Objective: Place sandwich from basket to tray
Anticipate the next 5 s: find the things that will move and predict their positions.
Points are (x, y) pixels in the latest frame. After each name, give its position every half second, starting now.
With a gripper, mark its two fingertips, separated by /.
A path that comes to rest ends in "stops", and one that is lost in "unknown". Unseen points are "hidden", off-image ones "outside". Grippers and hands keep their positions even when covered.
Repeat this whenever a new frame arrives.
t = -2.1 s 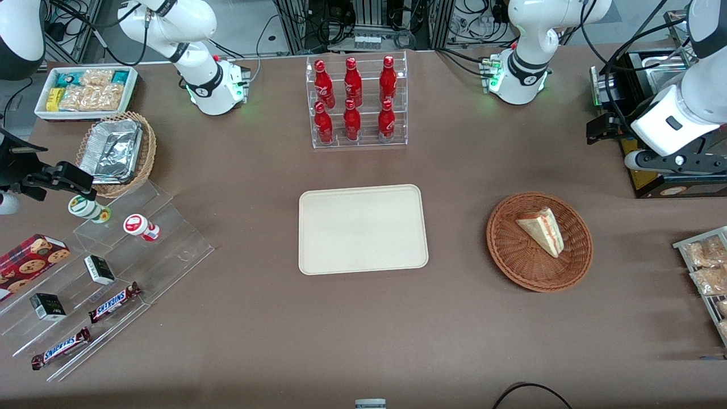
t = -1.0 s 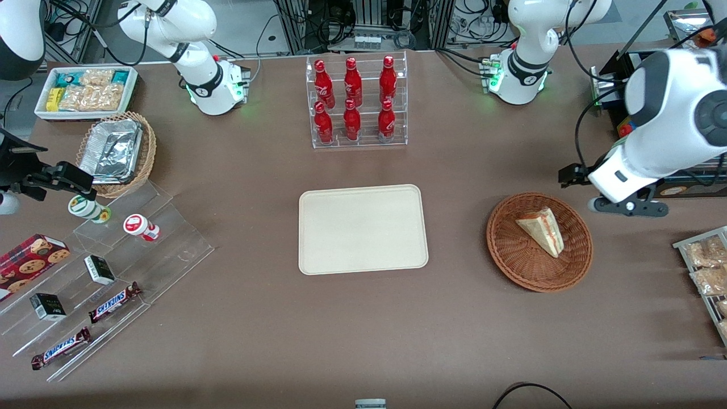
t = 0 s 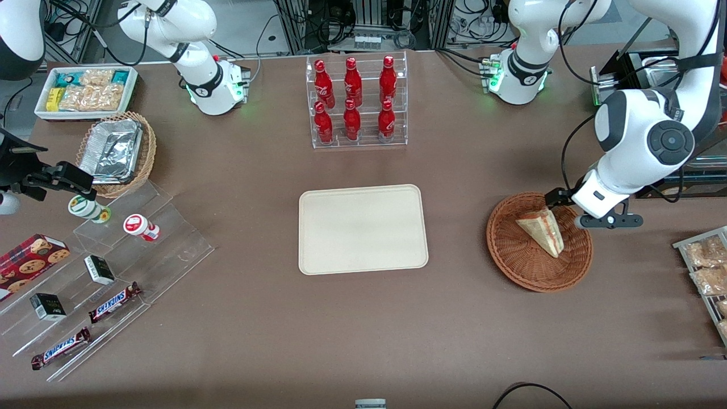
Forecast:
triangular sandwich: (543, 231) (543, 231) (543, 231) (543, 231) (543, 231) (543, 231) (544, 230) (538, 228) (515, 226) (457, 223) (402, 223)
gripper: (551, 206)/(586, 206) (549, 220)/(576, 205) (543, 229)/(563, 207) (540, 225)/(559, 203) (537, 228)/(556, 206) (533, 230)/(551, 208) (533, 228)/(544, 214) (542, 217)/(547, 212) (512, 210)/(518, 208) (456, 204)/(462, 202) (394, 205)/(400, 204)

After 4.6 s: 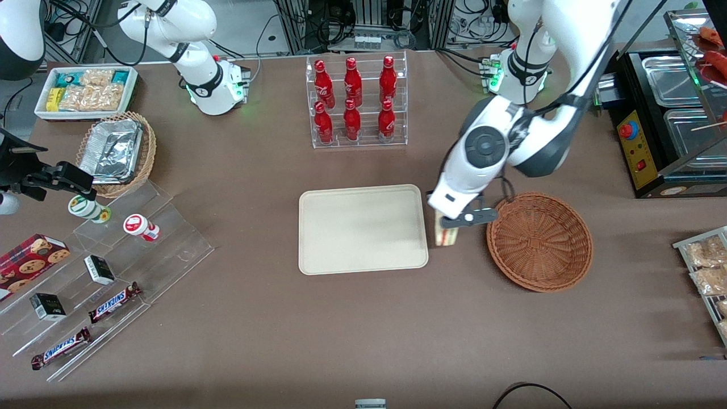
triangular sandwich: (445, 223) (392, 224) (375, 225) (367, 227) stops
gripper: (444, 204)/(450, 203) (386, 206)/(392, 205) (364, 210)/(369, 209) (363, 214)/(368, 213) (363, 215)/(368, 214) (352, 219)/(375, 212) (346, 216)/(376, 207) (355, 208)/(389, 202) (387, 213)/(423, 208) (453, 215)/(492, 212) (500, 194)/(541, 196)

